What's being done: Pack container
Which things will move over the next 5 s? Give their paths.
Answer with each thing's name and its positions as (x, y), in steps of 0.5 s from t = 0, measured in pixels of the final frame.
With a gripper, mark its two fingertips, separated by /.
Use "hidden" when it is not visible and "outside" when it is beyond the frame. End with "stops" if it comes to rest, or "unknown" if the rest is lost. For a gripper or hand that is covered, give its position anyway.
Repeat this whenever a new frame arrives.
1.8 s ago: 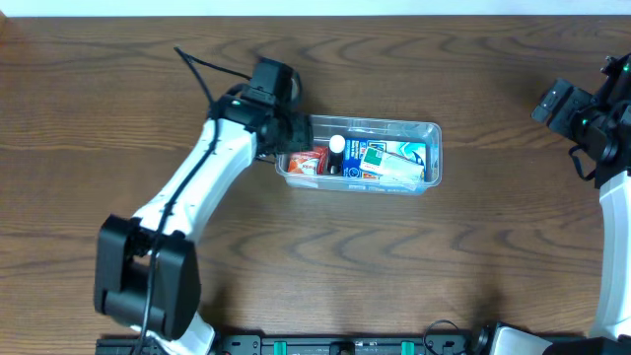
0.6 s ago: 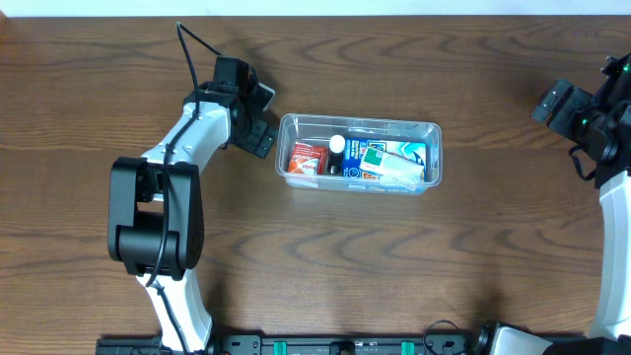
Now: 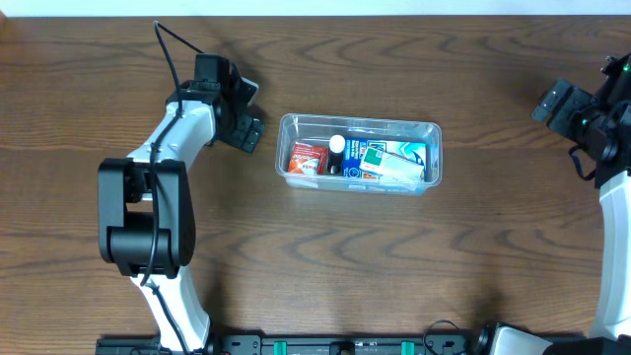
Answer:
robot's left gripper: (222, 104)/(259, 124) (232, 108)/(264, 124) (232, 111)/(265, 125) (233, 114)/(265, 129) (239, 117)/(260, 127) (231, 101)/(257, 102) (290, 120)/(317, 122) (305, 139)/(332, 140) (305, 143)/(331, 144) stops

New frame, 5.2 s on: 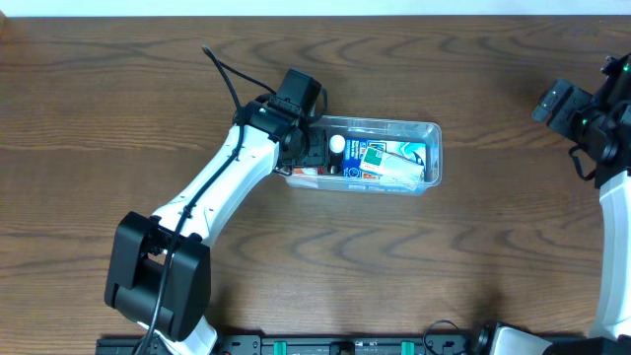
robot's left gripper: (304, 144)/(333, 145) (303, 144)/(334, 145) (303, 144)/(335, 145) (266, 141)/(317, 143) (209, 178)/(269, 184) (134, 178)/(203, 176) (154, 168)/(219, 180) (168, 176)/(228, 187) (176, 185)/(232, 195) stops

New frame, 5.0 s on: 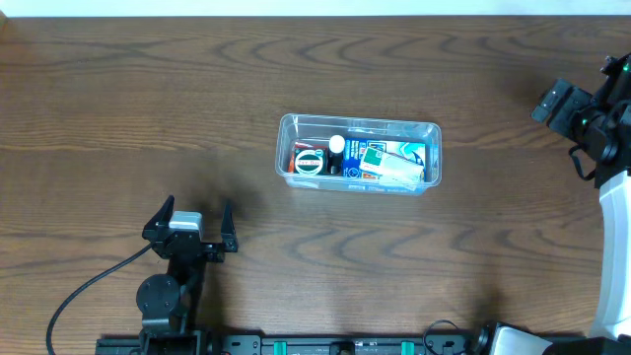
robot's right gripper: (546, 95)/(595, 123) (545, 95)/(594, 122) (495, 93)/(552, 108) (484, 157)/(538, 164) (465, 192)/(515, 194) (461, 199)/(512, 200) (465, 198)/(518, 198) stops

